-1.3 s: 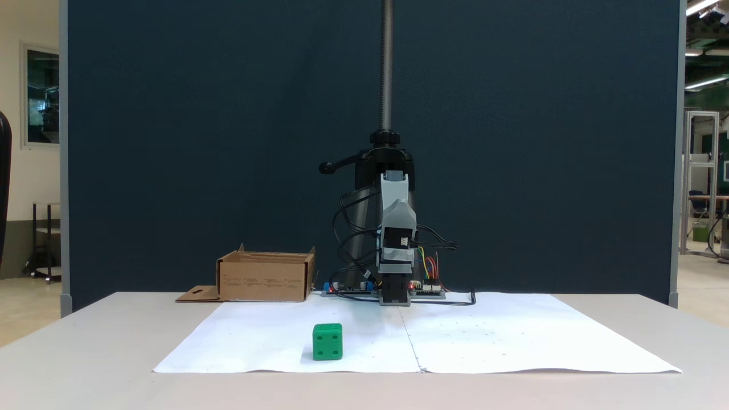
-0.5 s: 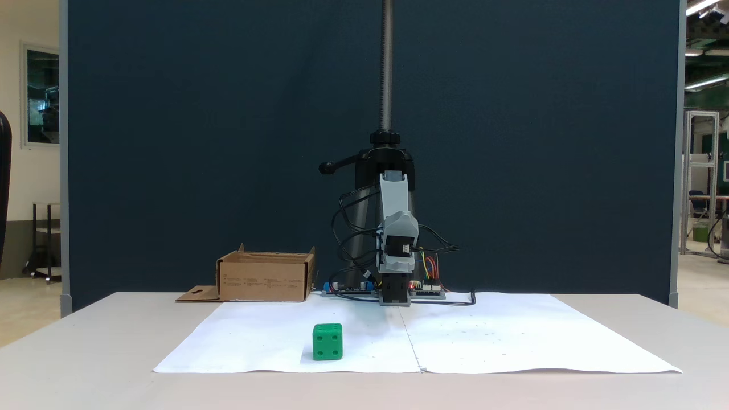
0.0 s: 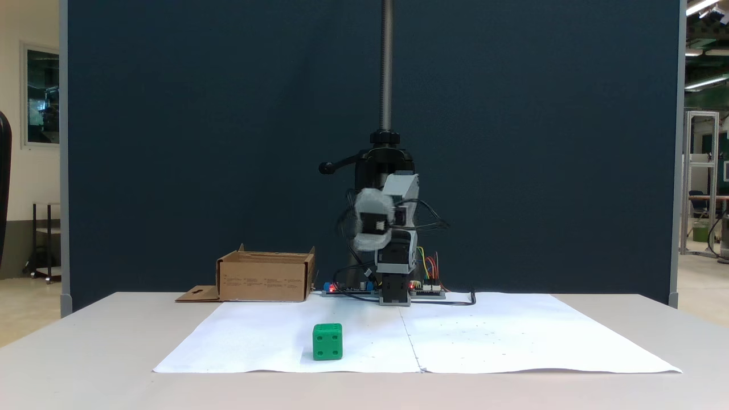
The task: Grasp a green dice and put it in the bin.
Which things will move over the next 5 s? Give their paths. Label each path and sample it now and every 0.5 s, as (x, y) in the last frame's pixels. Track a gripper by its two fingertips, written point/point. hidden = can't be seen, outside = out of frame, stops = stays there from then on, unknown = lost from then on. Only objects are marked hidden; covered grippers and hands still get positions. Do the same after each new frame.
gripper: (366, 180)/(365, 217) (335, 188)/(342, 222) (320, 228)/(334, 246) (321, 251)/(331, 262) (320, 298)/(324, 299) (322, 319)/(326, 316) (324, 332)/(327, 329) (321, 348)/(324, 344) (322, 360)/(325, 354) (316, 364)/(320, 358) (312, 368)/(314, 365)

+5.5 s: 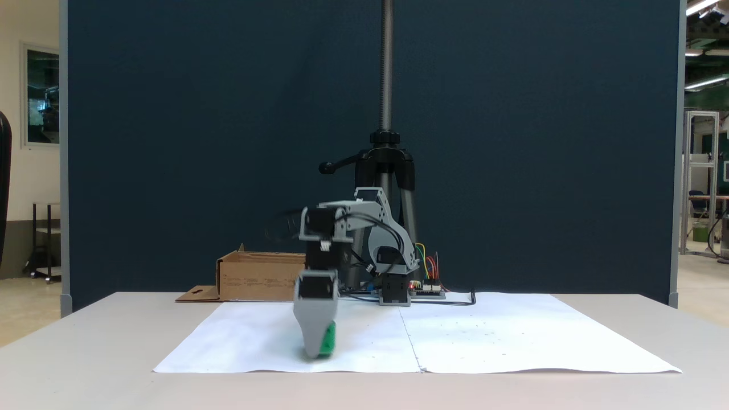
green dice: (319, 338) (288, 247) (262, 222) (255, 219) (259, 230) (264, 246) hidden hidden hidden hidden hidden
gripper: (300, 356)/(304, 355) (257, 229)/(268, 240) (223, 216)/(239, 226) (224, 216)/(239, 224) (233, 227)/(246, 234) (242, 246)/(255, 251) (230, 251)/(255, 260) (201, 209)/(224, 228) (246, 134)/(261, 169) (399, 187)/(398, 219) (402, 276)/(400, 299)

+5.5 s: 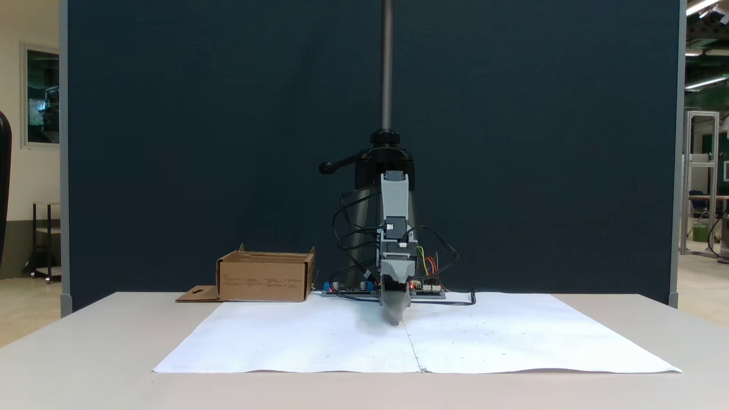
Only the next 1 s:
gripper: (404, 276)/(402, 306) (404, 234)/(403, 272) (404, 233)/(403, 270)

